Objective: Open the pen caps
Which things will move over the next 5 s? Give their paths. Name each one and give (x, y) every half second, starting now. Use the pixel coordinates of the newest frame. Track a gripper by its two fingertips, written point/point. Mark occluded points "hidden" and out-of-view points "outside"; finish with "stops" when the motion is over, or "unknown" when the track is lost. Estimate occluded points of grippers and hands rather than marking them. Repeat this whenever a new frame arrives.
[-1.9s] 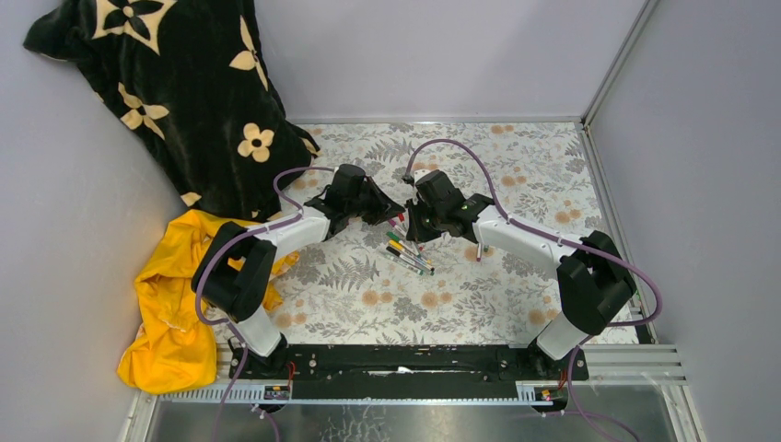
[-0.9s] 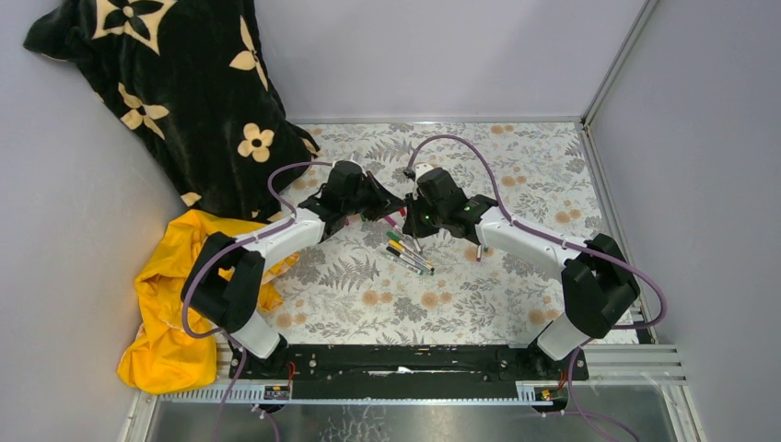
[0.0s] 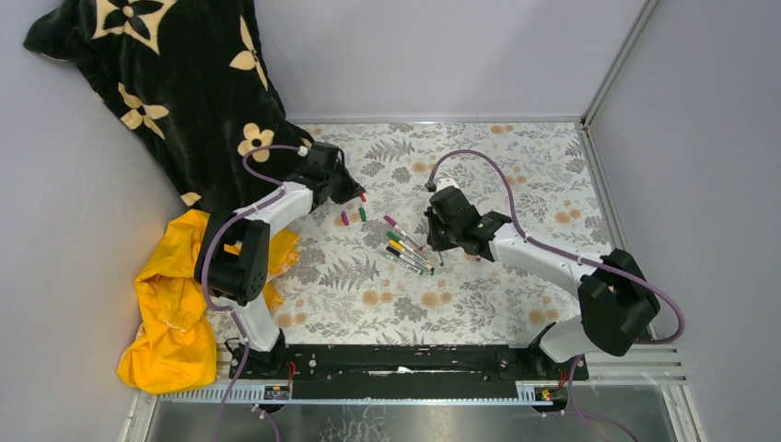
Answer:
red pen cap: (362, 197) (348, 218) stops
white pen with green end: (437, 244) (459, 237) (465, 236) (470, 239) stops
robot's left gripper: (359, 190)/(359, 190) (345, 213)/(347, 212) (345, 216)/(350, 213) (340, 212)/(352, 203) (335, 197)/(352, 185) (338, 211)/(357, 195) (340, 205)/(358, 190) (340, 205)/(358, 189) (340, 208)/(357, 191) (345, 213)/(363, 196) (371, 218)/(389, 203)
robot's right gripper: (432, 239)/(432, 239) (458, 232)/(458, 232) (464, 232)/(464, 232) (466, 235)/(474, 235) (459, 223)/(474, 222) (413, 229)/(427, 224) (406, 236)/(419, 230) (406, 240)/(418, 234) (411, 240)/(418, 237) (414, 240)/(414, 240) (410, 235)/(410, 235)

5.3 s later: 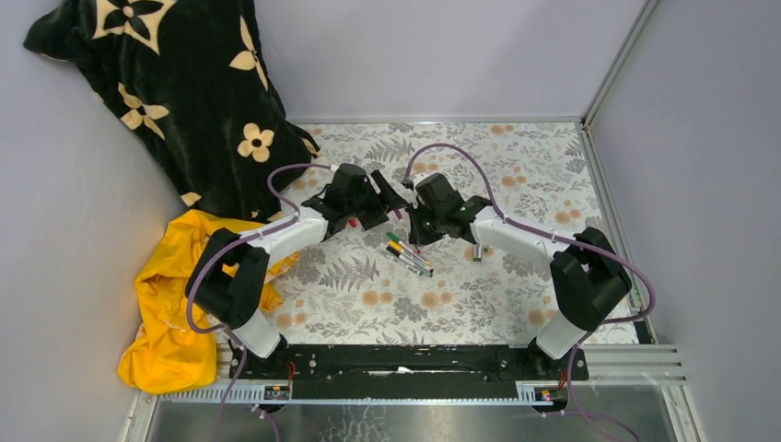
magenta pen cap: (398, 214) (398, 215) (400, 216) (402, 215) (399, 212) (390, 204) (381, 196) (370, 199) (357, 219) stops
white pen with red end: (409, 233) (410, 234) (411, 236) (412, 236) (415, 238) (420, 241) (426, 245) (437, 244) (456, 238) (468, 237) (470, 237)
robot's left gripper: (388, 216)/(405, 202) (395, 215)/(406, 206) (399, 210)/(404, 205) (402, 208)/(403, 207) (405, 210)/(406, 209) (403, 207)/(405, 206) (389, 189)/(391, 188) (365, 195)/(366, 194) (347, 216)/(355, 211) (345, 208)/(354, 202) (341, 204)/(352, 195)
robot's right gripper: (412, 240)/(412, 240) (412, 240)/(412, 240) (413, 241)/(413, 241) (414, 240)/(414, 240) (408, 238)/(413, 236) (409, 235)/(409, 235) (416, 247)/(416, 247) (432, 239)/(432, 239) (457, 236)/(457, 236) (465, 232)/(469, 232) (465, 227)/(474, 227)

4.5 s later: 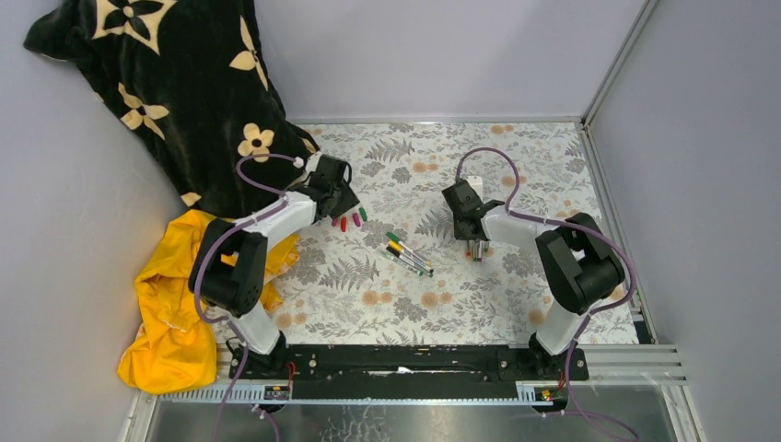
green pen cap: (392, 236) (392, 236) (392, 236) (392, 236) (392, 236) (392, 236) (397, 225) (394, 216) stops
robot's left gripper: (345, 208)/(354, 201) (341, 204)/(352, 195) (344, 221)/(361, 207) (344, 219)/(363, 204) (345, 220)/(363, 205) (345, 221)/(363, 206) (346, 226)/(364, 210) (366, 229)/(384, 214) (385, 226)/(401, 213) (391, 220)/(400, 212) (399, 214)/(399, 214)
robot's right gripper: (465, 232)/(470, 232) (465, 226)/(474, 225) (430, 226)/(441, 222) (411, 247)/(422, 241) (412, 251)/(422, 246) (412, 253)/(421, 248) (415, 249)/(415, 249) (411, 239)/(411, 239) stops

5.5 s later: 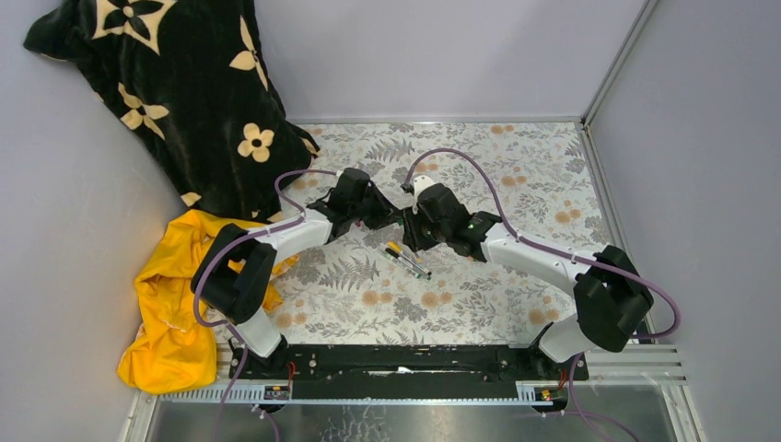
green pen cap: (400, 217) (404, 215) (411, 216) (394, 211) (376, 207) (373, 212) (370, 217) stops
white pen with yellow end: (412, 238) (415, 237) (421, 238) (435, 238) (455, 235) (476, 232) (497, 230) (500, 235) stops
robot's left gripper: (403, 215)/(403, 215) (410, 212)/(410, 212) (410, 208)/(410, 208) (386, 185)/(386, 185) (373, 203)/(373, 203) (364, 214)/(369, 211) (363, 212)/(369, 210) (367, 198)/(373, 195) (368, 201)/(374, 198) (362, 204)/(374, 197) (349, 224)/(368, 210)
robot's right gripper: (405, 240)/(413, 236) (404, 241)/(412, 237) (412, 238)/(412, 238) (424, 254)/(425, 254) (454, 236)/(454, 236) (479, 231)/(479, 231) (502, 227)/(502, 227) (501, 237)/(506, 238) (498, 236)/(508, 237) (466, 226)/(478, 224) (420, 250)/(435, 242)

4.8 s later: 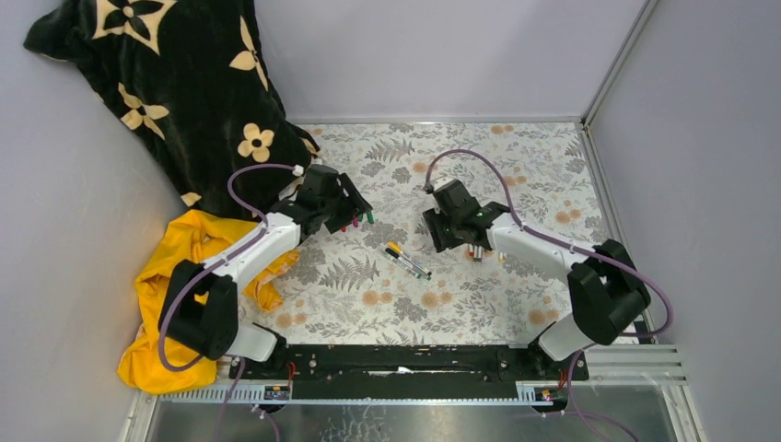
yellow pen cap: (394, 247) (394, 247) (394, 247) (401, 237) (398, 229) (393, 228) (394, 228) (395, 228) (397, 226) (394, 223) (393, 211)
white pen with black end: (414, 261) (414, 261) (414, 261) (415, 255) (411, 249) stops
white pen with green band: (400, 264) (399, 266) (391, 278) stops
robot's left gripper: (351, 220)/(370, 207) (346, 222)/(365, 208) (342, 224)/(362, 209) (341, 229)/(360, 214) (357, 237)/(375, 223) (385, 230)/(400, 218) (393, 229)/(399, 224) (398, 225)/(398, 225) (399, 222)/(399, 222) (397, 224)/(397, 224) (397, 211)/(397, 211)
robot's right gripper: (435, 244)/(449, 237) (410, 255)/(424, 246) (411, 262)/(424, 253) (416, 257)/(416, 257) (412, 250)/(412, 250) (407, 251)/(407, 251) (405, 250)/(405, 250) (406, 250)/(407, 249) (401, 247)/(407, 244) (403, 247)/(403, 247) (408, 243)/(408, 243)

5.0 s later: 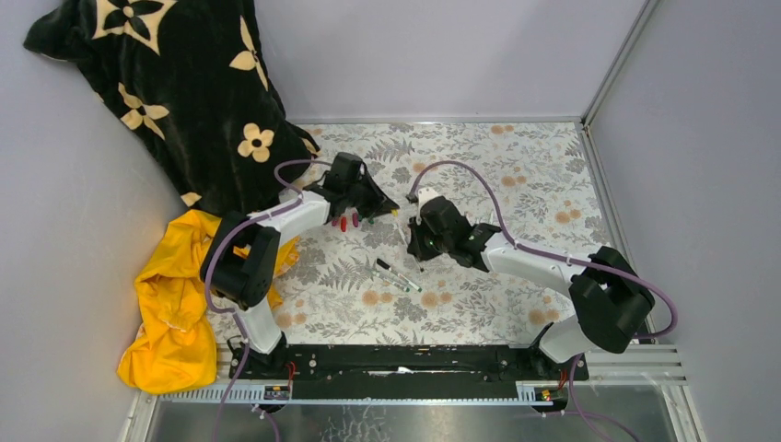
yellow pen cap: (393, 210) (376, 198) (358, 214) (356, 220) (360, 223) (362, 225) (362, 225) (362, 225) (362, 225) (362, 225) hidden
white pen with black end: (410, 249) (426, 260) (447, 247) (459, 245) stops
robot's left gripper: (394, 206)/(394, 206) (375, 190)/(375, 190) (354, 214)/(355, 213) (347, 218)/(354, 213) (342, 221)/(353, 214) (339, 212)/(353, 202) (336, 227)/(354, 214) (334, 226)/(352, 212) (334, 226)/(352, 212) (335, 228)/(352, 214) (355, 237)/(372, 224)
robot's right gripper: (410, 248)/(410, 248) (423, 263)/(423, 263) (451, 241)/(451, 241) (461, 242)/(461, 242) (459, 242)/(465, 241) (451, 228)/(464, 225) (407, 258)/(421, 249) (398, 278)/(410, 267) (401, 278)/(412, 269) (403, 272)/(403, 272) (400, 268)/(400, 268)

